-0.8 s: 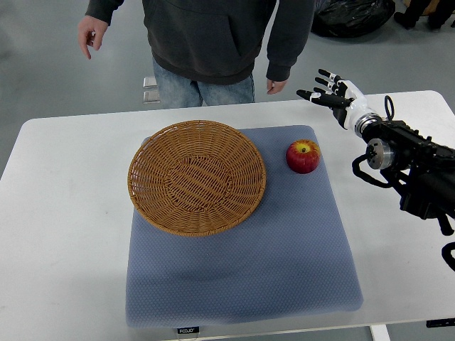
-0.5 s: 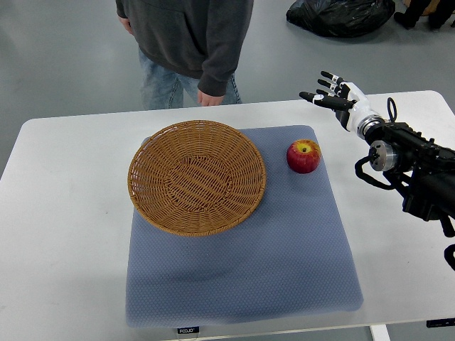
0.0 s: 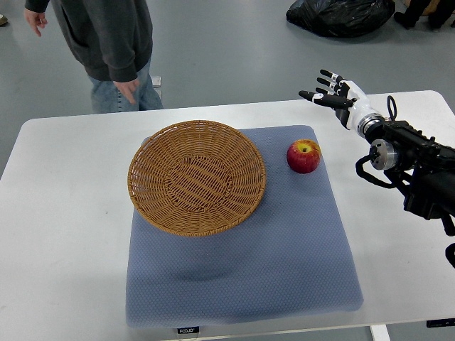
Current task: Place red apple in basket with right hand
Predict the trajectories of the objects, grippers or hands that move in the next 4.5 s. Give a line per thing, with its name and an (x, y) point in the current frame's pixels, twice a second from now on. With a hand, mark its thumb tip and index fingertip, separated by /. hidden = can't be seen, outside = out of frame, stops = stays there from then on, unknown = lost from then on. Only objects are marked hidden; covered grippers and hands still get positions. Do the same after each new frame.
red apple: (304, 156) (304, 156) (304, 156) (304, 156) (304, 156) (302, 151) (287, 134) (252, 152) (217, 170) (202, 169)
white and black robot hand: (299, 93)/(321, 71) (297, 102)/(313, 73) (300, 126)/(300, 93) (303, 150)/(288, 114) (307, 168)/(282, 130) (309, 169)/(285, 135) (294, 151)/(272, 121) (263, 168)/(236, 141) (232, 185)/(199, 161) (213, 173)/(174, 141)
human hand on the left: (43, 27)/(40, 36) outside outside outside outside outside outside outside outside (28, 19)/(25, 27)
human hand on the right: (119, 90)/(134, 104) (6, 133)/(16, 140) outside outside outside outside outside outside outside outside

